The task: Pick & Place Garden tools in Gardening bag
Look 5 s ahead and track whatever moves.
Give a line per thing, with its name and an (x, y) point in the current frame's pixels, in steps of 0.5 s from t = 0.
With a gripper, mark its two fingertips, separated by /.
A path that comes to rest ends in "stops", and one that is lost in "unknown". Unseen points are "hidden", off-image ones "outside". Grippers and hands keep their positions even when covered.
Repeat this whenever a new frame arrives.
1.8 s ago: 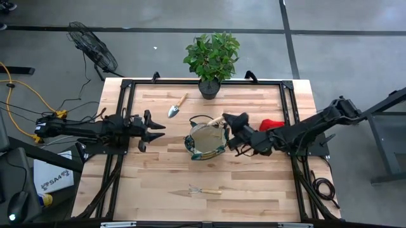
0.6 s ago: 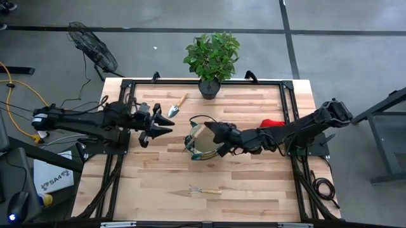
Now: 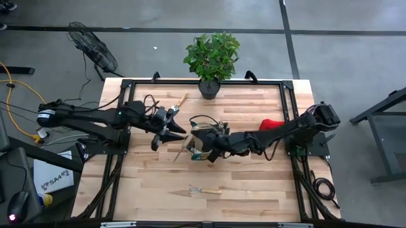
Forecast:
narrow trowel with wooden handle: (183, 147) (183, 149) (183, 148) (183, 146) (183, 144) (185, 140) (188, 136) (188, 133) (186, 133) (186, 135) (193, 149)
robot's left gripper: (186, 132)/(184, 138) (187, 131)/(184, 138) (193, 133)/(189, 141) (193, 135)/(190, 141) (192, 137)/(191, 140) (192, 137)/(191, 139) (193, 134)/(192, 136) (194, 134)/(193, 136) (190, 128)/(191, 131) (189, 131)/(190, 134) (197, 148)/(197, 152)
robot's right gripper: (194, 132)/(193, 132) (192, 133)/(191, 133) (192, 131)/(191, 131) (193, 130)/(192, 130) (193, 130)/(192, 130) (194, 133)/(191, 132) (200, 125)/(201, 117) (218, 111)/(228, 104) (218, 108)/(230, 103) (222, 108)/(234, 102) (235, 131)/(243, 122)

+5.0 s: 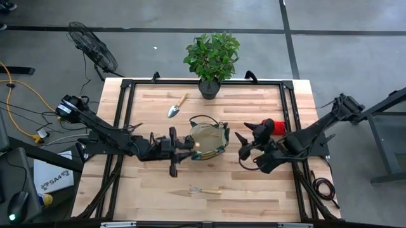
narrow trowel with wooden handle: (193, 149) (208, 157) (208, 156) (215, 158) (217, 151) (218, 148) stops
robot's left gripper: (197, 148)/(197, 152) (209, 156)/(210, 159) (208, 154)/(211, 156) (214, 158)/(217, 160) (216, 149)/(219, 150) (217, 144)/(219, 146) (218, 143)/(220, 145) (217, 142)/(220, 144) stops
robot's right gripper: (235, 131)/(243, 122) (239, 135)/(247, 128) (239, 139)/(246, 132) (239, 144)/(246, 136) (239, 146)/(246, 138) stops

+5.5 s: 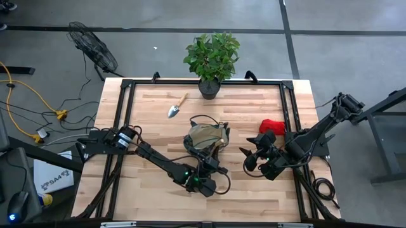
robot's left gripper: (216, 142)/(218, 143) (213, 140)/(220, 145) (213, 138)/(220, 143) (209, 148)/(216, 154) (217, 163)/(221, 171) (207, 156)/(211, 164) (177, 128)/(184, 135) (171, 112)/(177, 117) (154, 102)/(161, 106) (166, 106)/(172, 110) (169, 98)/(174, 100)
robot's right gripper: (240, 147)/(246, 139) (240, 148)/(246, 139) (240, 148)/(246, 140) (241, 152)/(247, 143) (242, 154)/(248, 144) stops

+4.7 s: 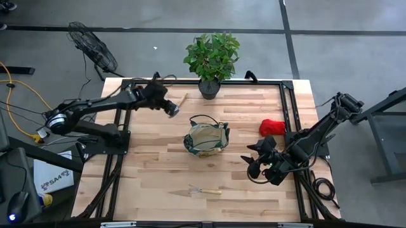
robot's left gripper: (169, 102)/(174, 105) (171, 97)/(176, 100) (176, 95)/(181, 99) (176, 97)/(181, 101) (179, 97)/(184, 101) (183, 96)/(186, 101) (182, 97)/(186, 102) (183, 98)/(187, 104) (184, 101)/(187, 107) (183, 102)/(186, 108) (183, 105)/(184, 106)

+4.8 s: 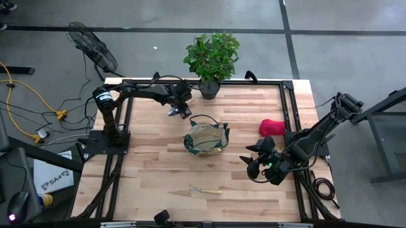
wide trowel with wooden handle: (178, 106) (176, 106) (173, 103) (170, 106) (168, 115) (170, 126) (172, 137) (177, 146) (189, 152) (204, 154) (210, 150)
robot's left gripper: (183, 104)/(185, 107) (183, 104)/(184, 106) (178, 99)/(180, 100) (177, 99)/(179, 100) (173, 109)/(175, 110) (172, 117)/(174, 119) (176, 130)/(178, 131) (178, 138)/(180, 139) (191, 148)/(193, 150) (206, 149)/(208, 151) (213, 145)/(215, 147)

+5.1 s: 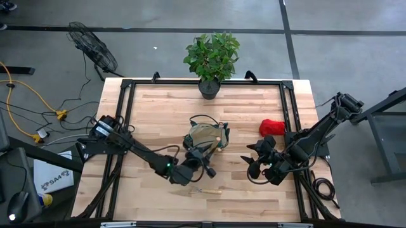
robot's left gripper: (214, 144)/(216, 146) (216, 140)/(218, 142) (214, 138)/(216, 140) (210, 138)/(212, 140) (208, 137)/(213, 140) (208, 136)/(214, 141) (212, 135)/(218, 140) (214, 137)/(215, 138) (212, 136)/(215, 139) (208, 131)/(214, 135) (210, 142)/(210, 142)

